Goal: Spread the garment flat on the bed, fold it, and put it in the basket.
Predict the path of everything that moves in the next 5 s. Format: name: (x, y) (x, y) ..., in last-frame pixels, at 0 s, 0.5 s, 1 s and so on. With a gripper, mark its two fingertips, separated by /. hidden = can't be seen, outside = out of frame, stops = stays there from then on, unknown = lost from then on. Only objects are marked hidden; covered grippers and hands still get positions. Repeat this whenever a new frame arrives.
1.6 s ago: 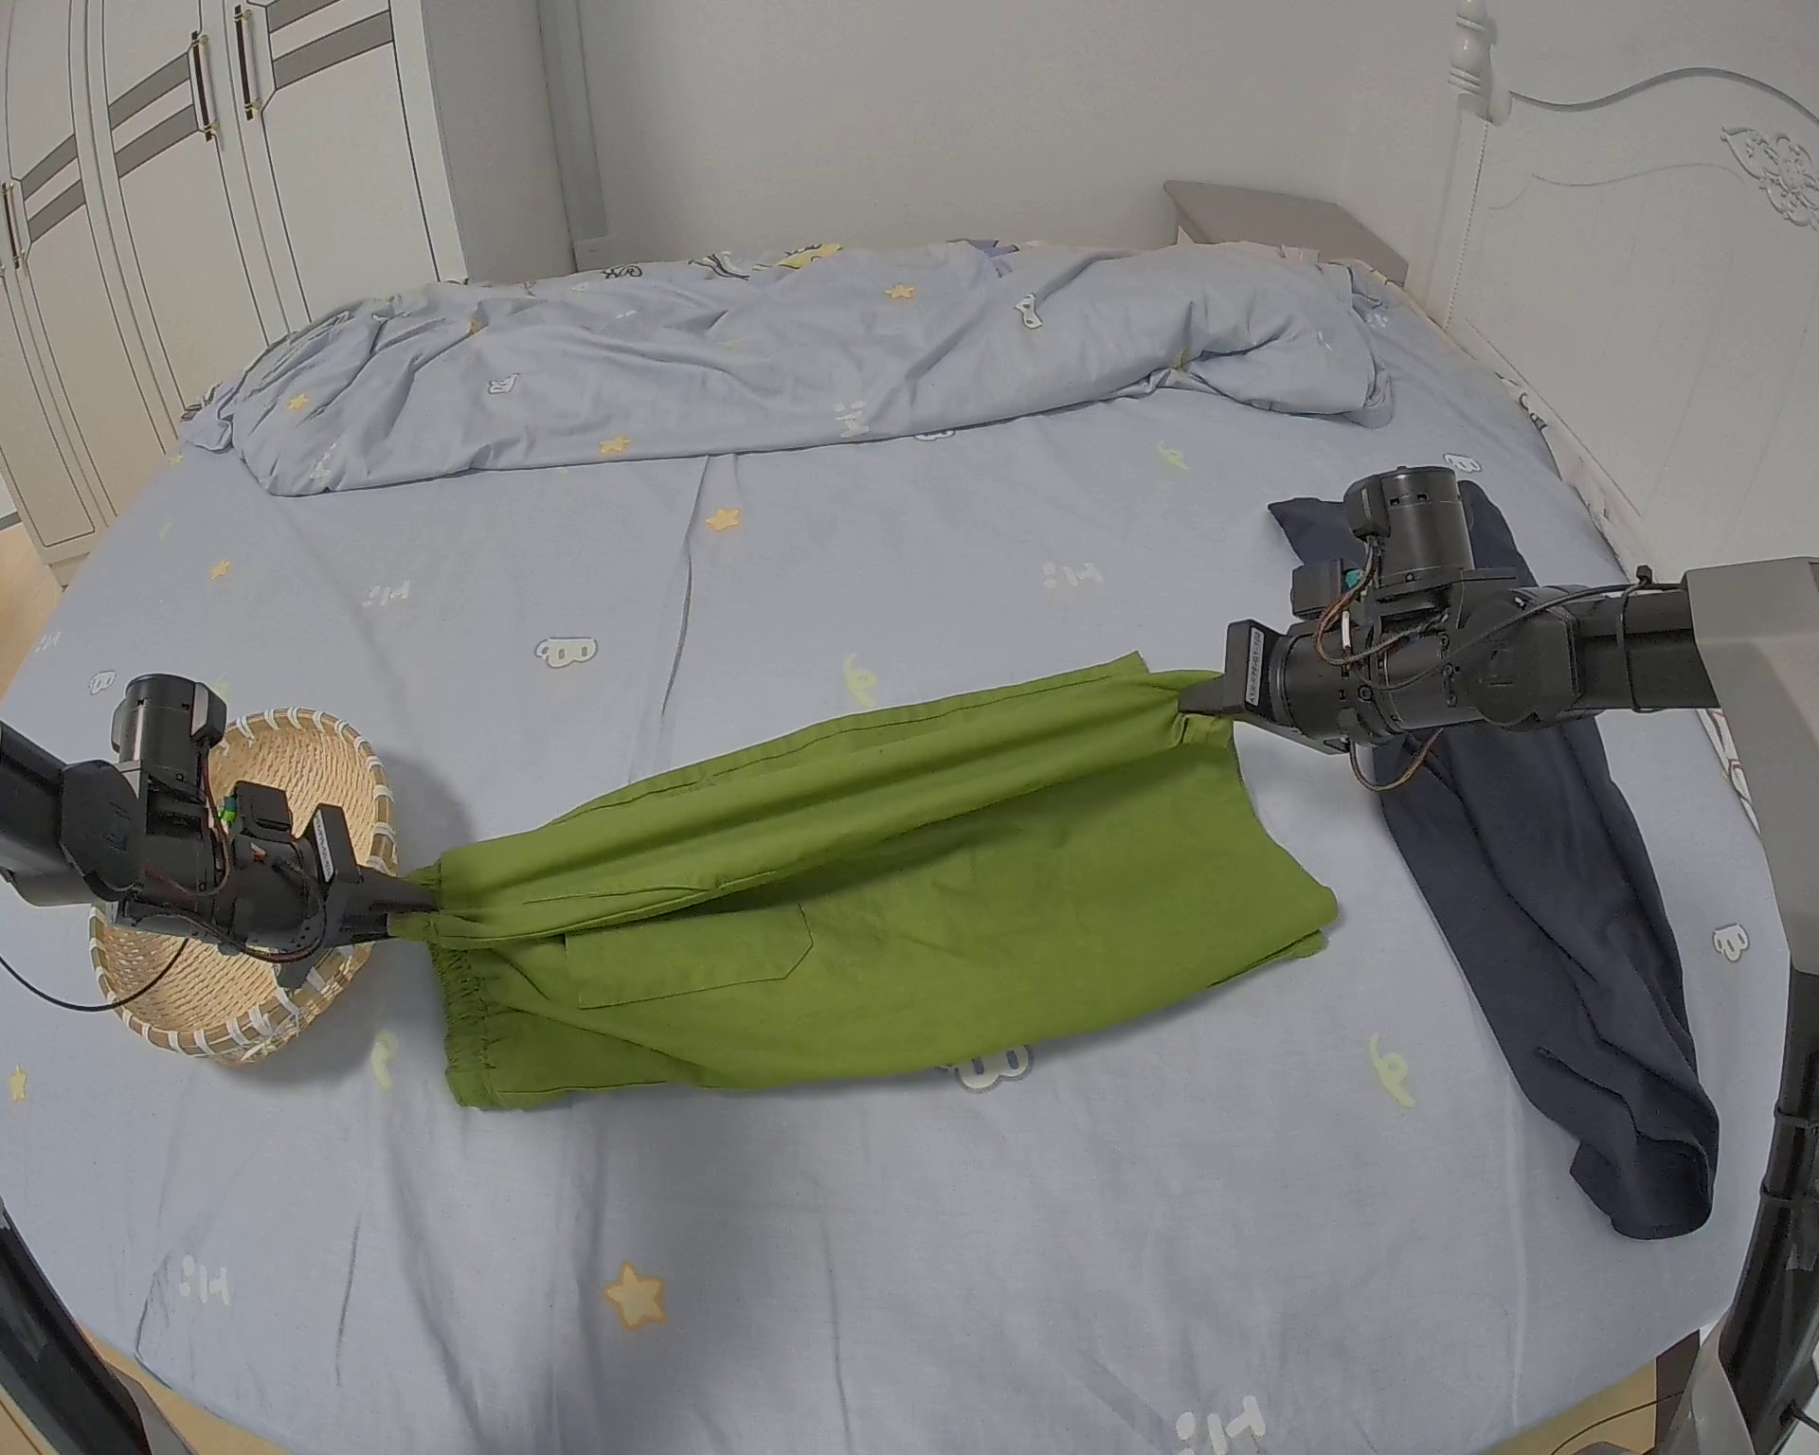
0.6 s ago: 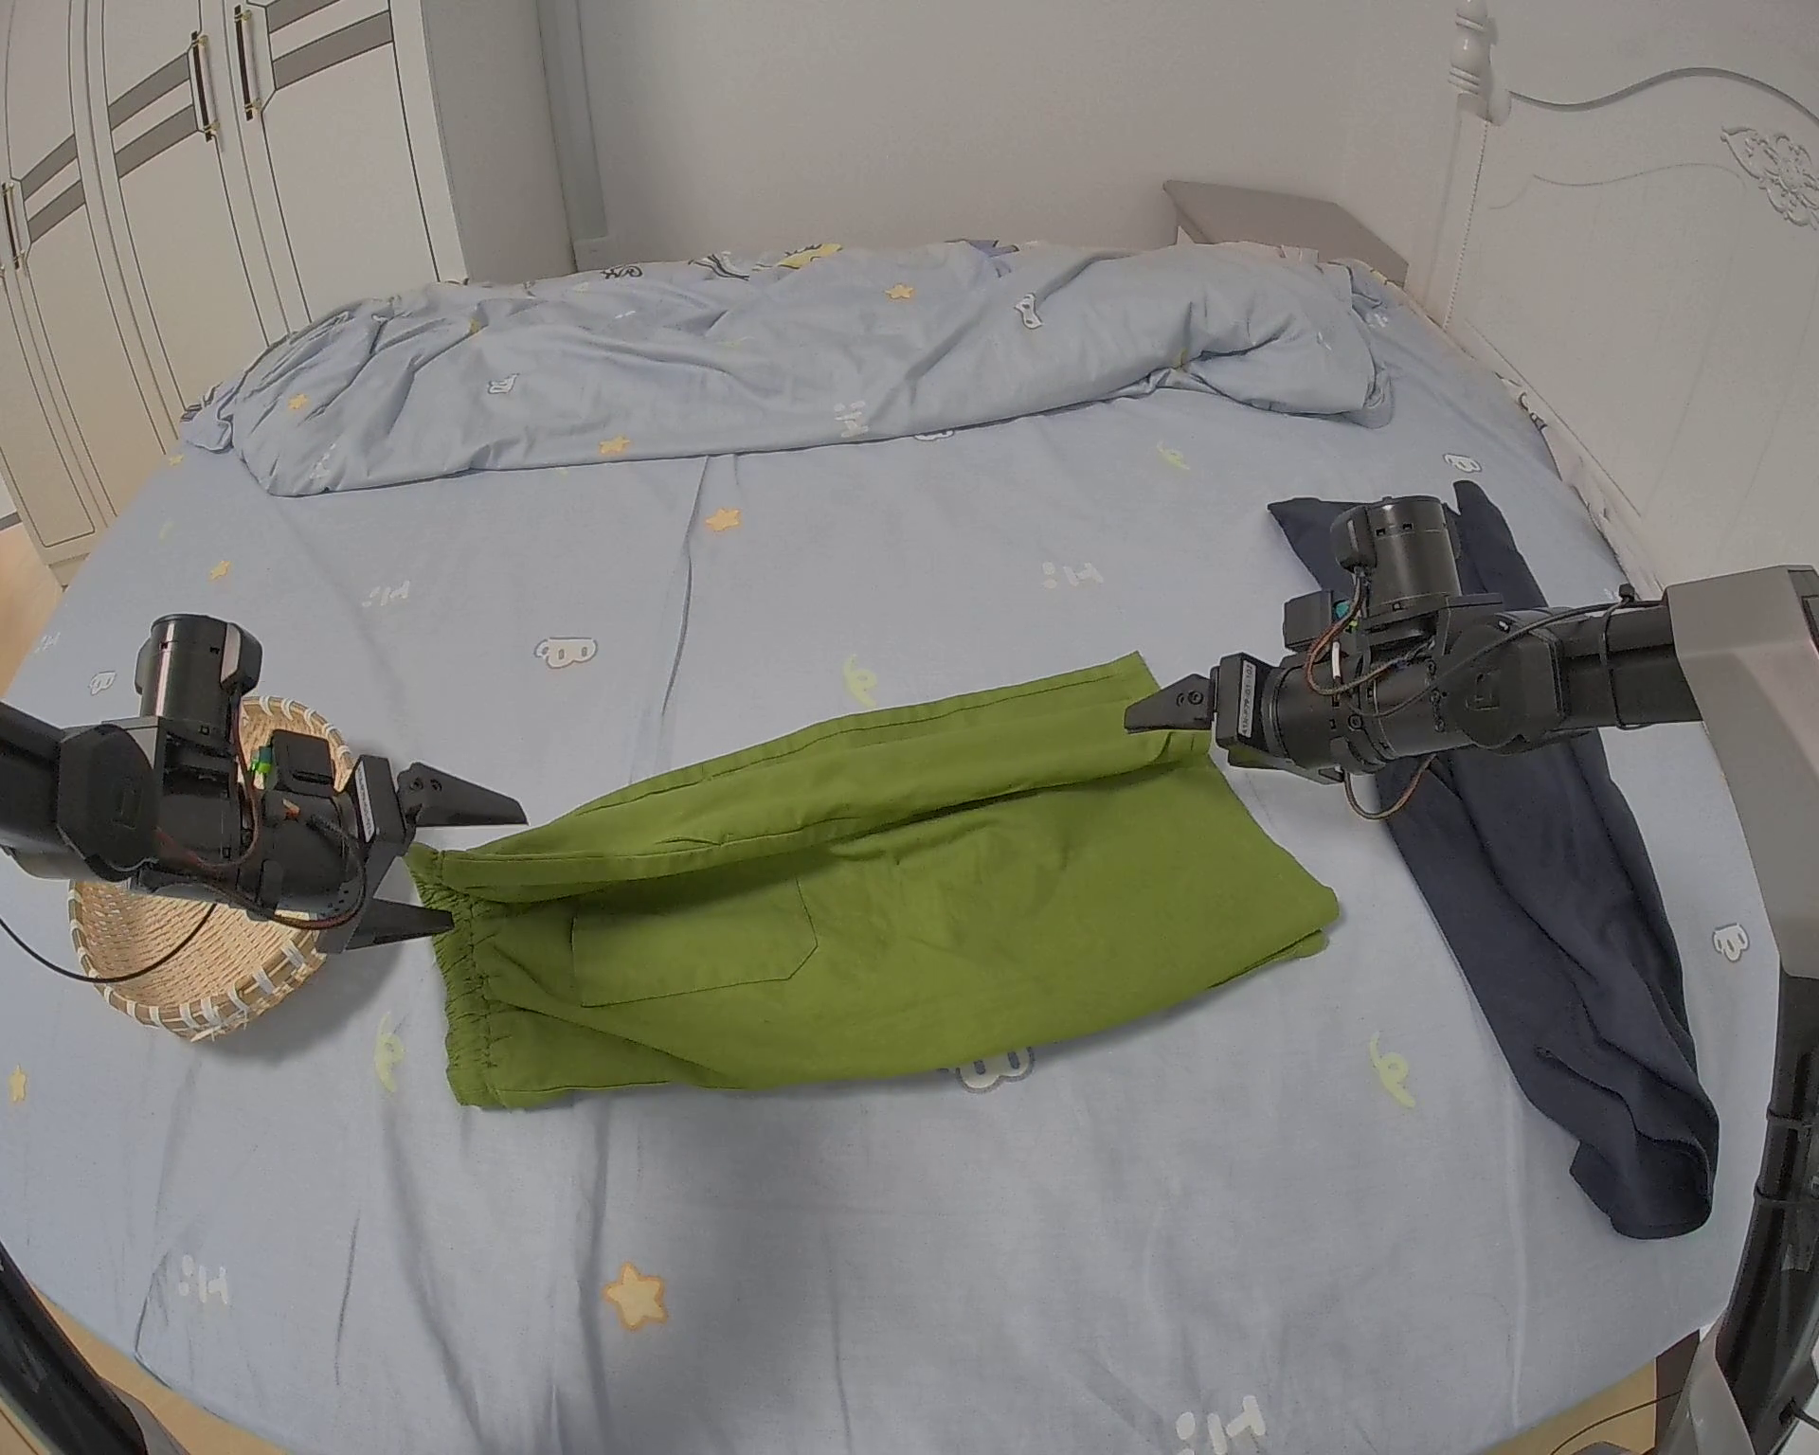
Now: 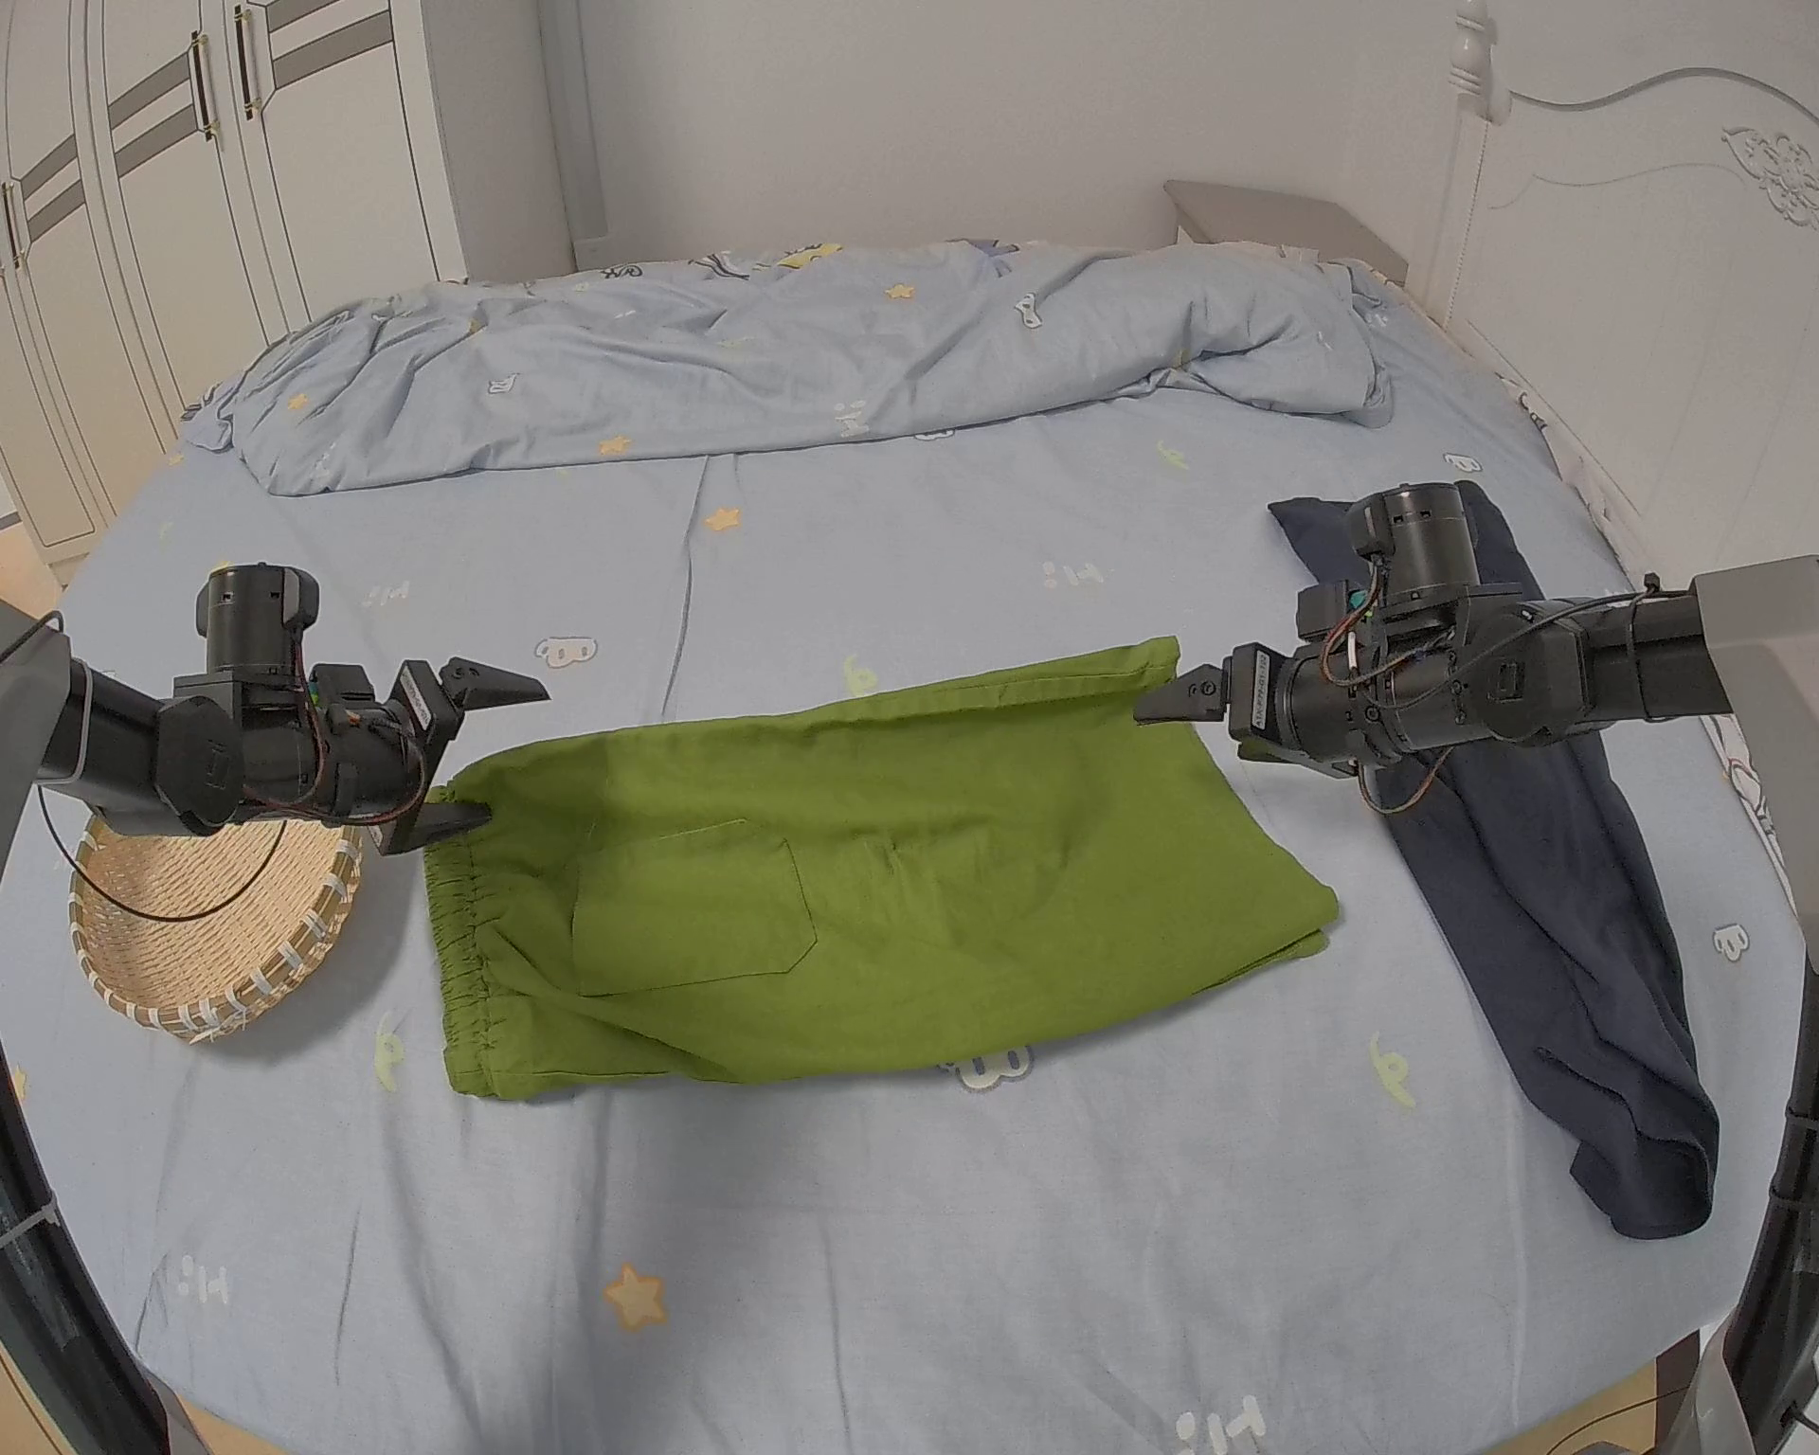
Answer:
green shorts: (867, 875) (865, 875) (864, 875) (864, 875) (864, 875) (863, 873) (861, 869) (859, 867) (856, 867) (860, 883) (870, 986)
robot's left gripper: (488, 799)/(543, 691) (491, 807)/(555, 706) (459, 952)/(532, 887) (443, 994)/(514, 943) (482, 988)/(554, 941) (524, 966)/(533, 960) (517, 940)/(527, 933) (515, 934)/(526, 926) (516, 935)/(526, 928) (512, 944)/(522, 936) (479, 1019)/(491, 1012)
robot's right gripper: (1141, 712)/(1243, 748) (1169, 703)/(1267, 745) (1219, 717)/(1310, 766) (1227, 733)/(1318, 782) (1227, 733)/(1319, 781) (1236, 745)/(1327, 793) (1235, 831)/(1327, 873) (1205, 875)/(1292, 919) (1254, 896)/(1262, 900) (1268, 902)/(1276, 906) (1332, 1016)/(1341, 1019)

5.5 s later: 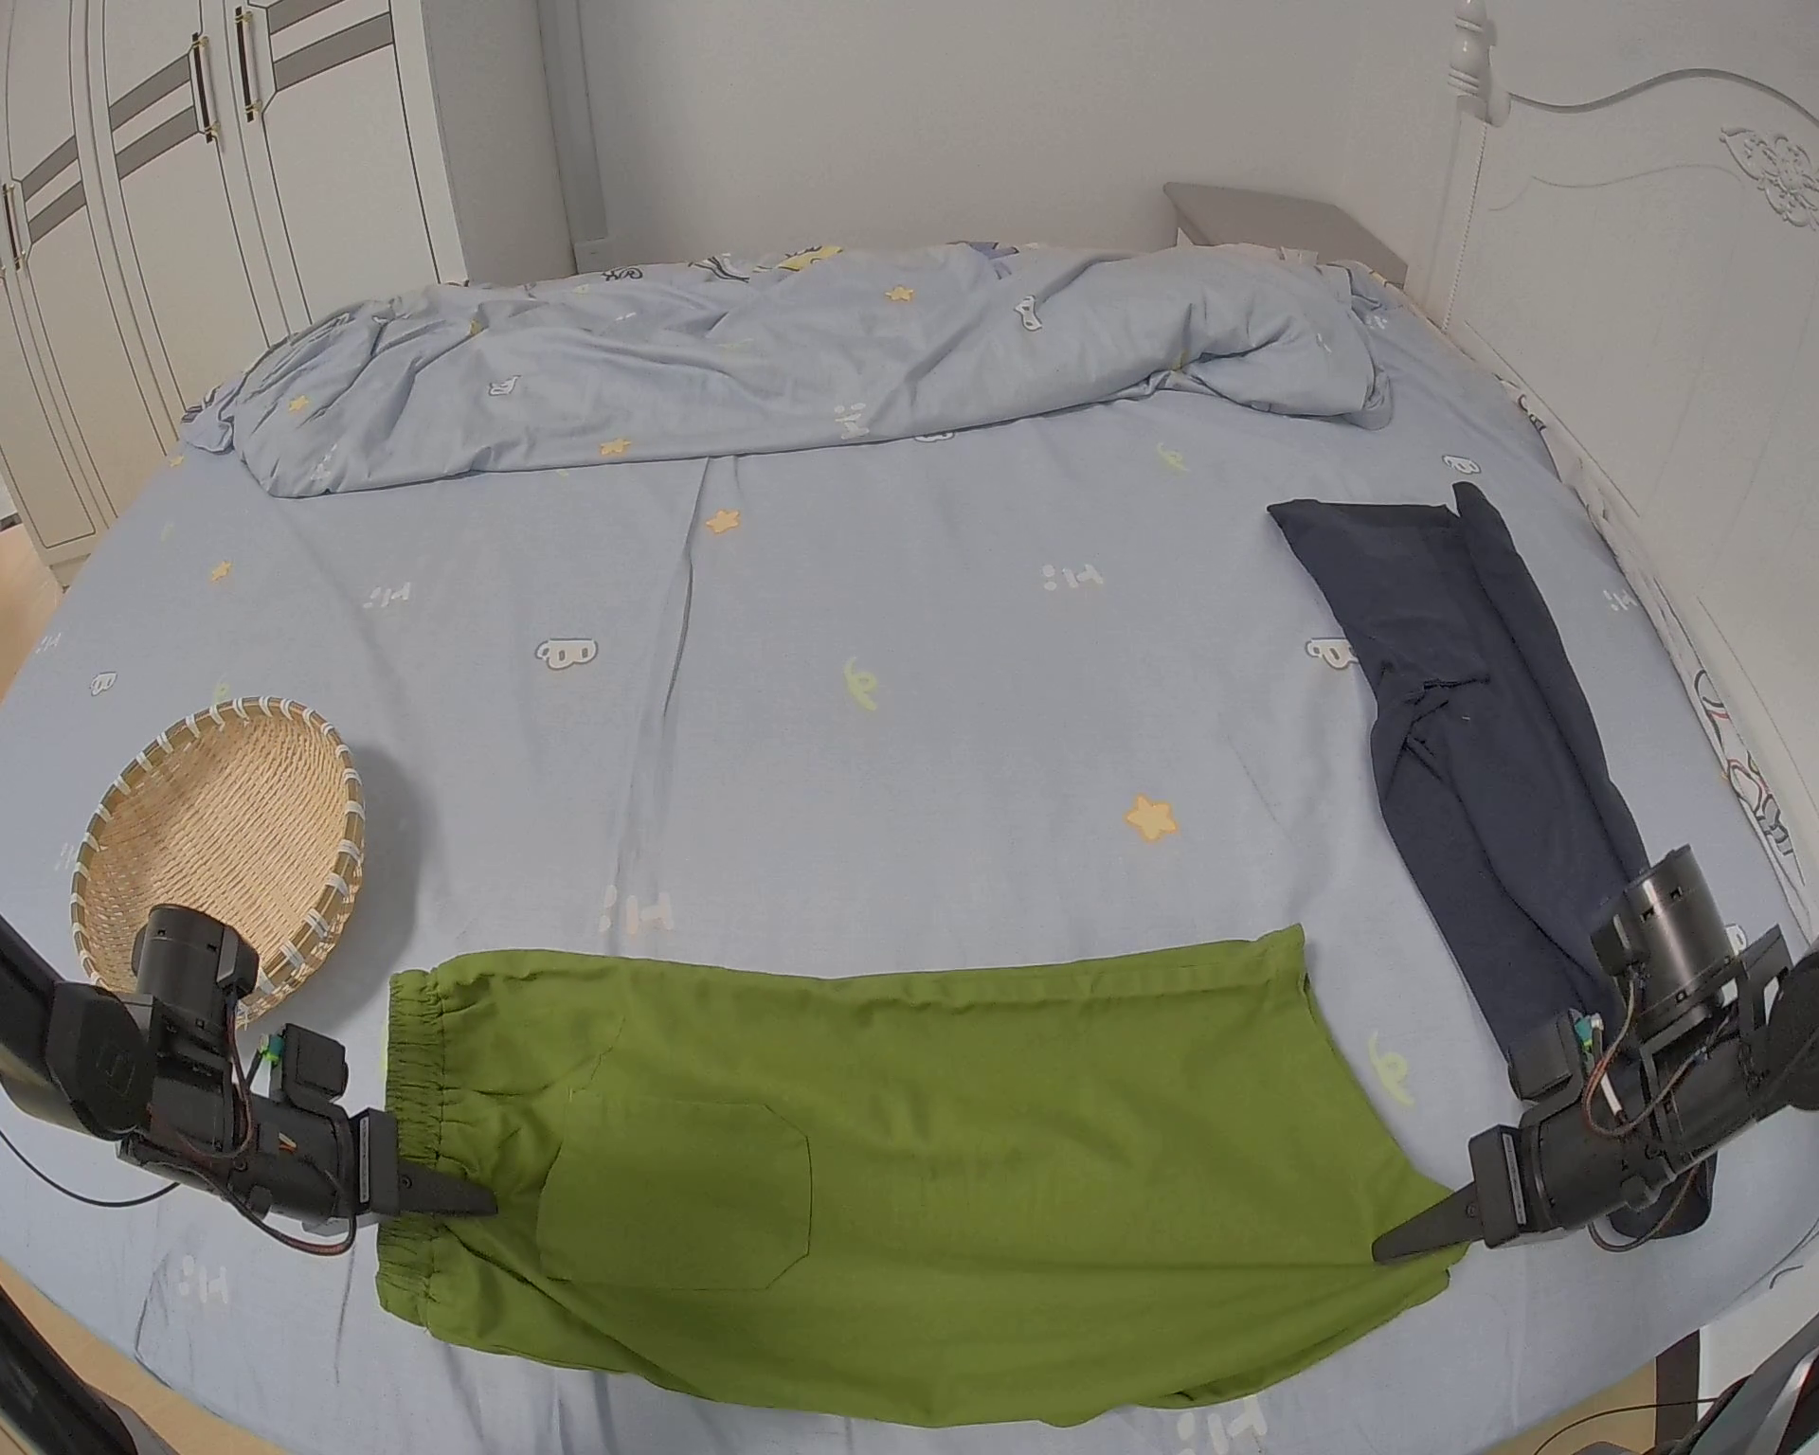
green shorts: (898, 1174) (898, 1191) (884, 1193) (813, 1175) (819, 1155) (888, 1139) (956, 1153) (1008, 1175) (1040, 1200) stops
robot's left gripper: (477, 1199)/(490, 1197) (477, 1224)/(490, 1223) (459, 1208)/(472, 1207) (352, 1136)/(365, 1133) (410, 1064)/(425, 1057) (681, 1136)/(710, 1141) (953, 1159)/(989, 1165) (1073, 1144)/(1267, 1135) (1069, 1142)/(1292, 1096) (753, 1140)/(893, 1098) (743, 1198)/(846, 1176)
robot's right gripper: (1380, 1251)/(1389, 1250) (1319, 1310)/(1409, 1297) (1312, 1111)/(1412, 1119) (1322, 1078)/(1421, 1090) (1327, 1079)/(1426, 1091) (1338, 1070)/(1435, 1081) (1342, 1065)/(1438, 1076) (1345, 1064)/(1442, 1075) (1346, 1058)/(1443, 1070) (1371, 875)/(1461, 906) (1389, 837)/(1477, 872)

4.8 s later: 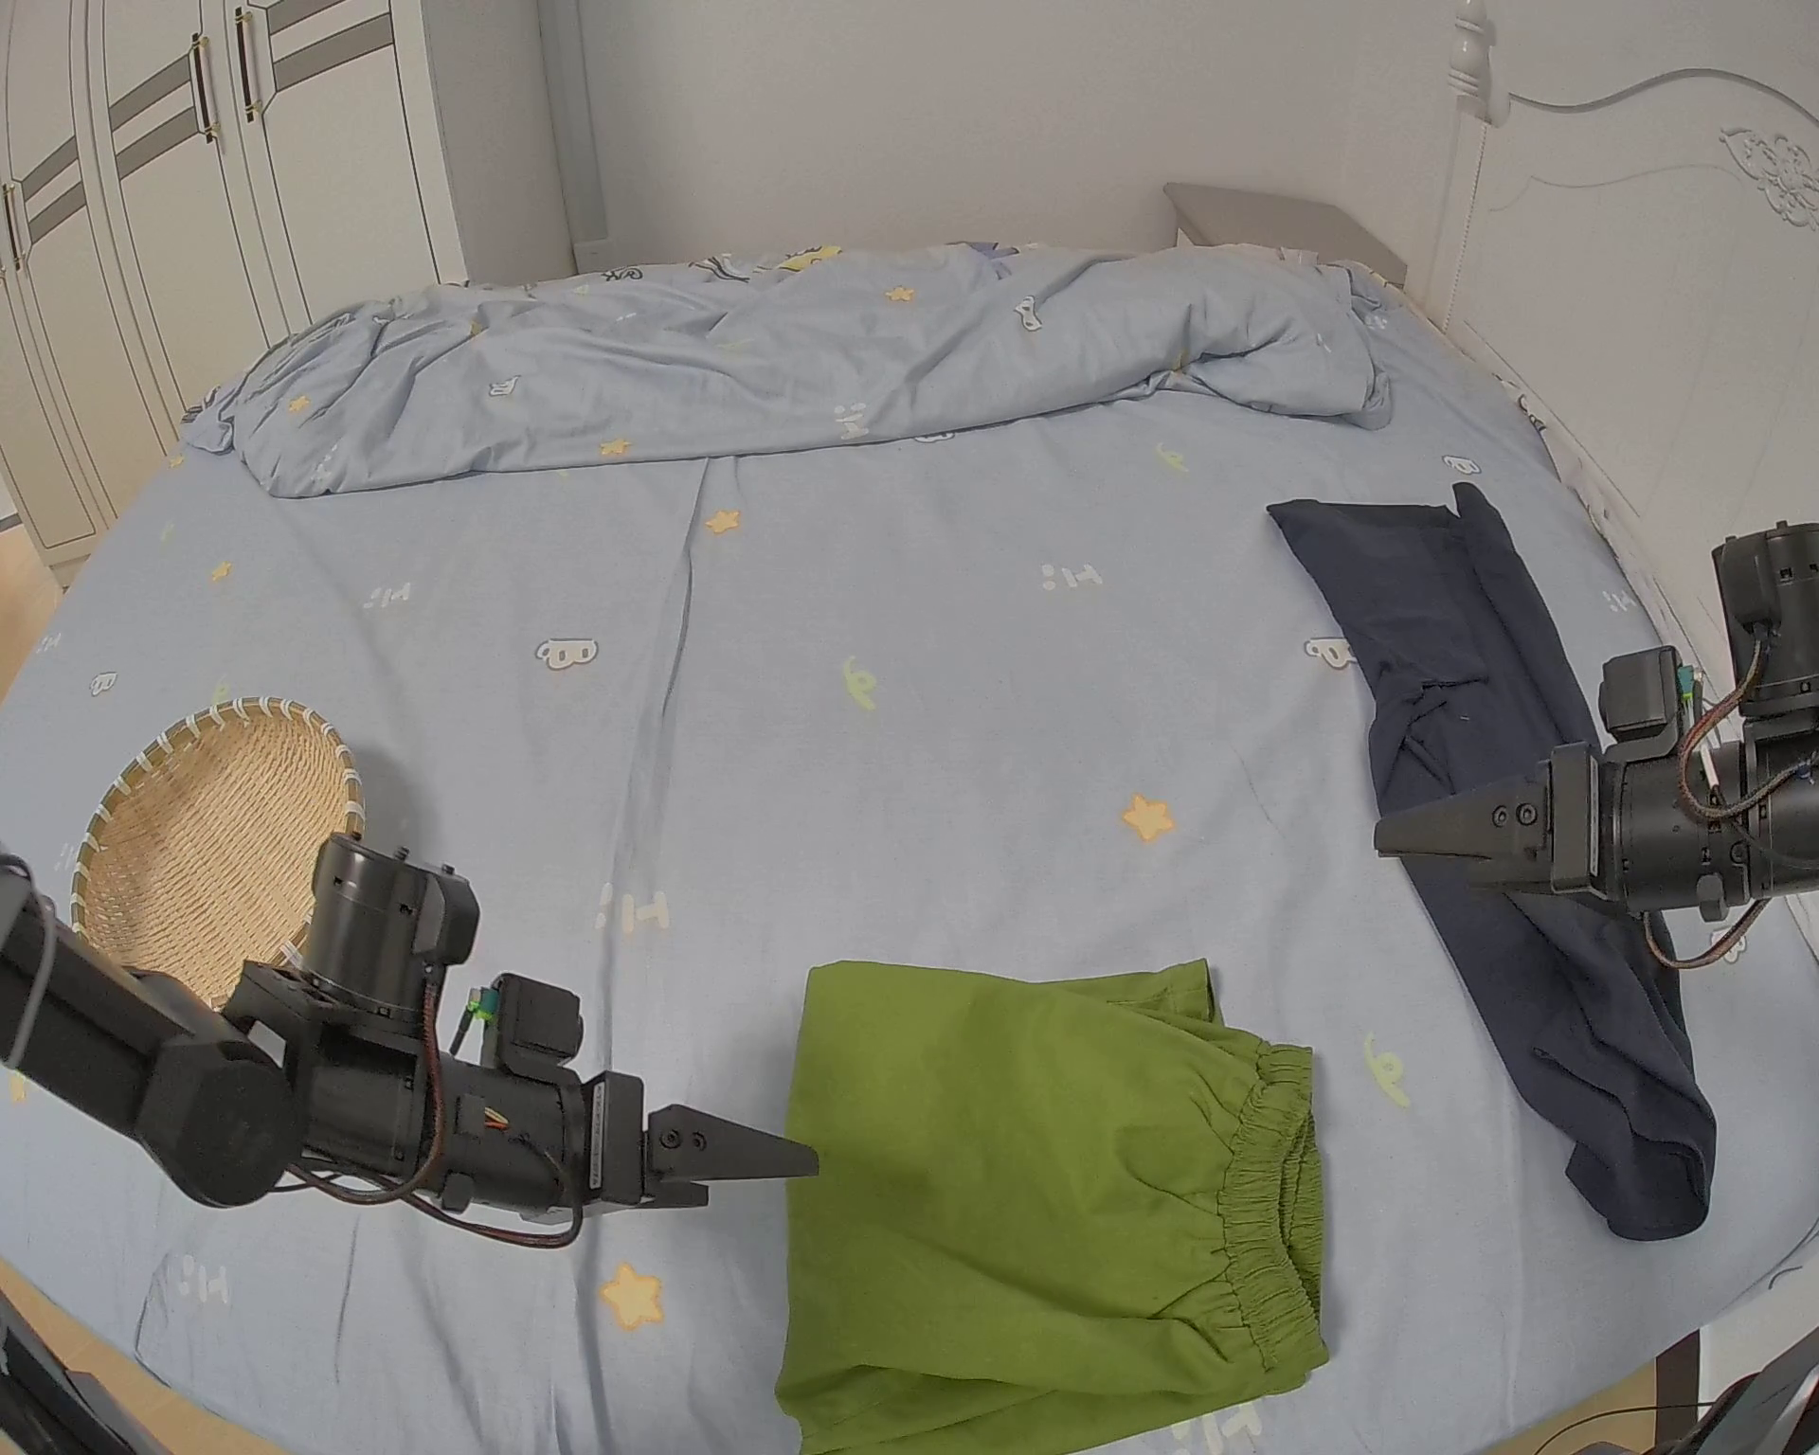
green shorts: (1046, 1205) (1046, 1205) (1054, 1208) (917, 1165) (742, 1038) (698, 1025) (696, 1047) (711, 1061) (663, 1003) (583, 942) (512, 910)
round wicker basket: (219, 867) (219, 867) (219, 867) (219, 867) (216, 867) (252, 876) (346, 889) (406, 902) (426, 906) stops
robot's left gripper: (706, 1181)/(811, 1157) (843, 1208)/(952, 1196) (934, 1211)/(1016, 1199) (860, 1161)/(875, 1157) (674, 963)/(688, 955) (662, 978)/(676, 971) (666, 1010)/(681, 1005) (694, 1029)/(711, 1028) (677, 1043)/(697, 1057) (428, 804)/(445, 815) (357, 711)/(371, 714)
robot's right gripper: (1382, 839)/(1471, 874) (1402, 837)/(1488, 872) (1410, 840)/(1494, 874) (1397, 783)/(1483, 819) (1361, 797)/(1453, 829) (1355, 804)/(1448, 836) (1354, 808)/(1447, 839) (1354, 808)/(1447, 839) (1358, 805)/(1451, 836) (1373, 789)/(1463, 821) (1376, 787)/(1466, 820)

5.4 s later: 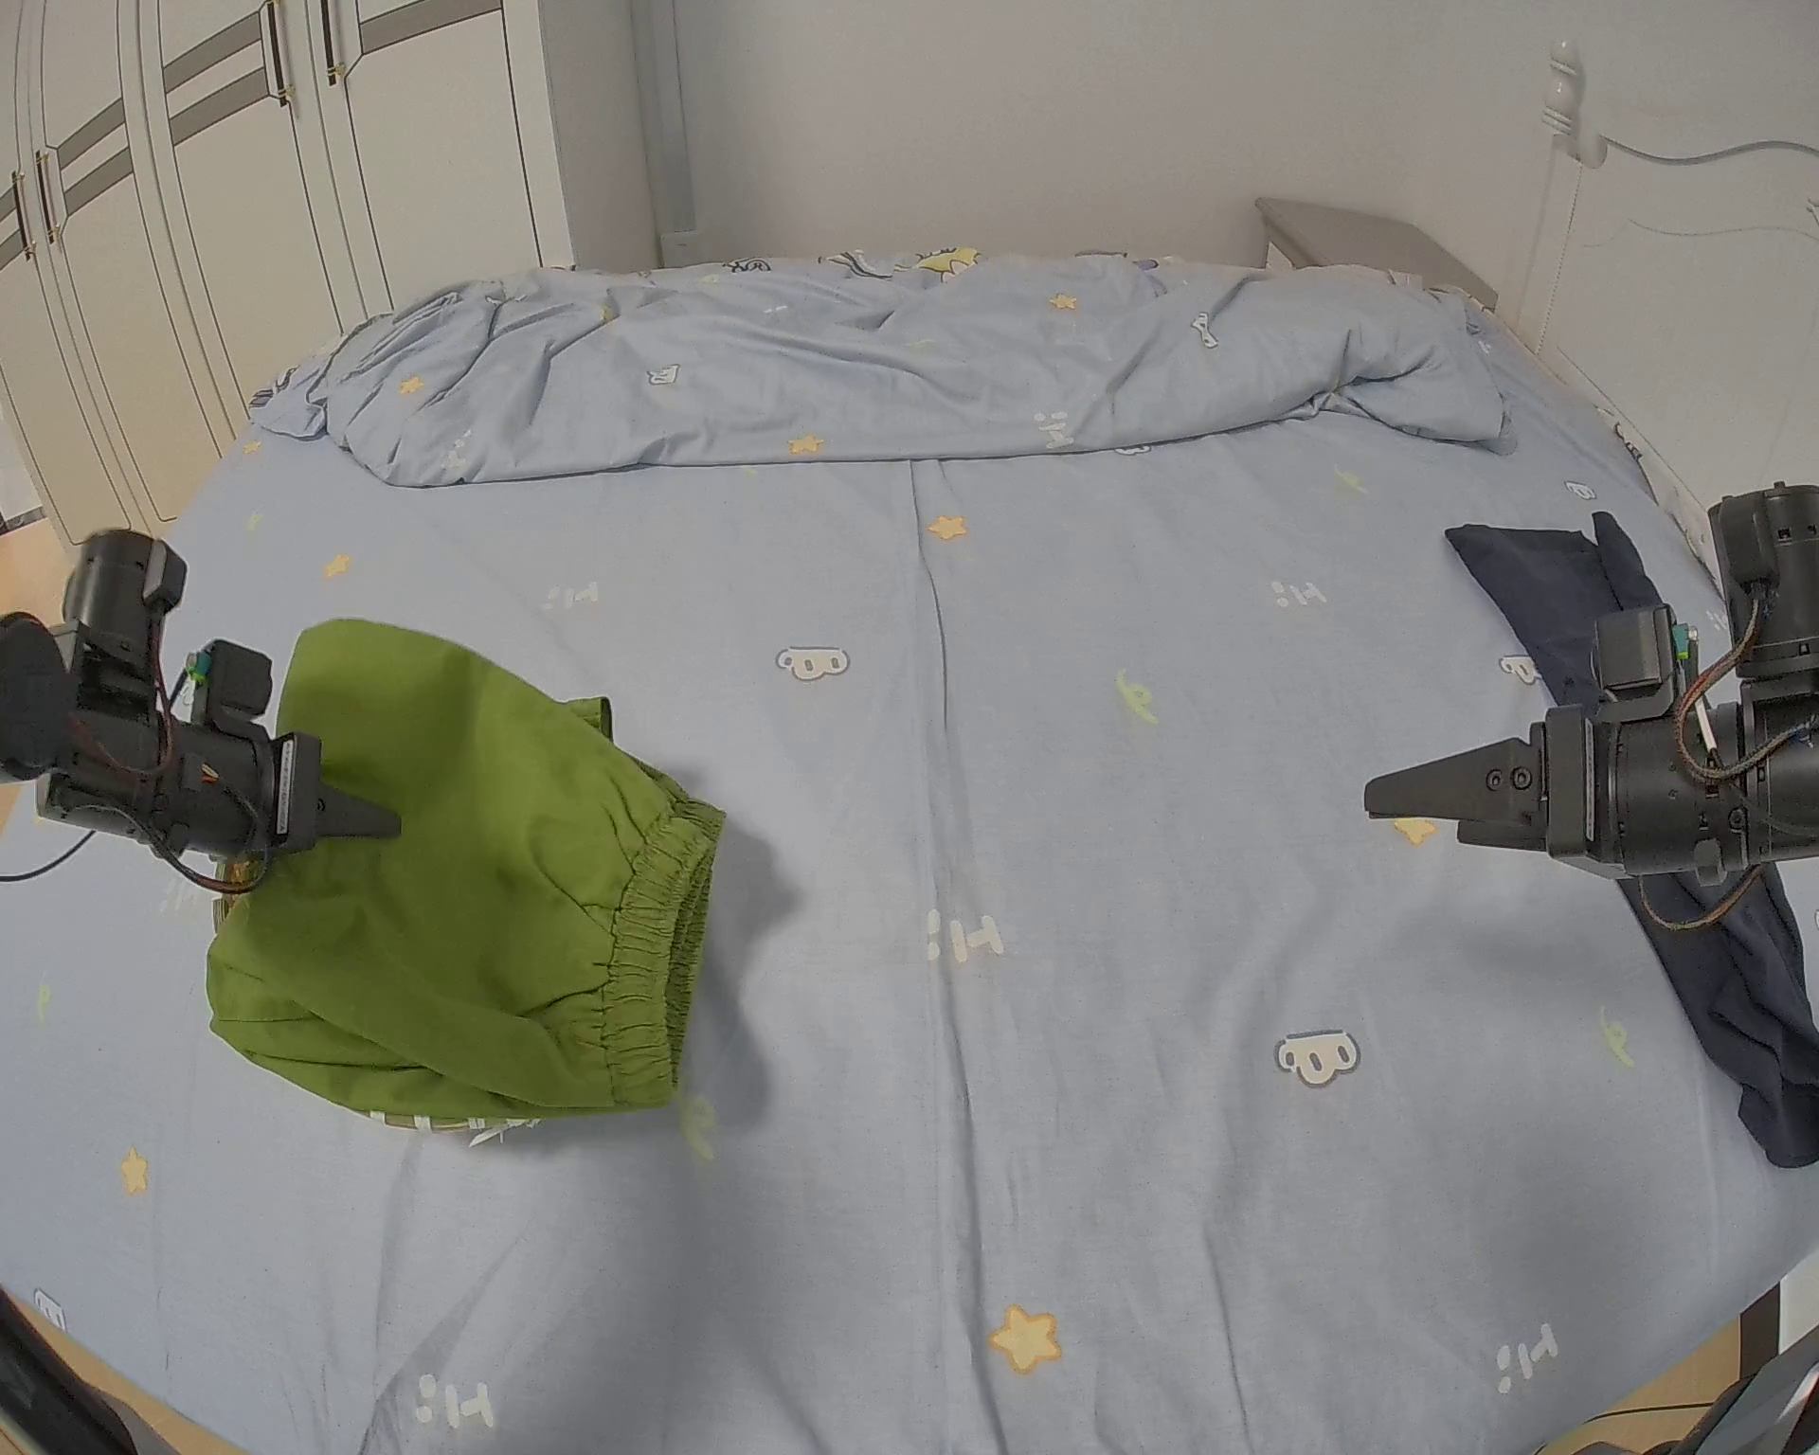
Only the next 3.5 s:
robot's left gripper: (384, 822)/(396, 820) (379, 855)/(390, 848) (359, 859)/(412, 828) (253, 748)/(349, 690) (115, 831)/(198, 812) (132, 1261)/(232, 1385) (55, 1213)/(165, 1288) (68, 1208)/(197, 1279)
robot's right gripper: (1372, 800)/(1462, 829) (1381, 796)/(1469, 826) (1382, 796)/(1470, 826) (1402, 827)/(1489, 850) (1617, 1070)/(1678, 1030) (1696, 1374)/(1752, 1254) (1700, 1285)/(1781, 1190) (1729, 1190)/outside

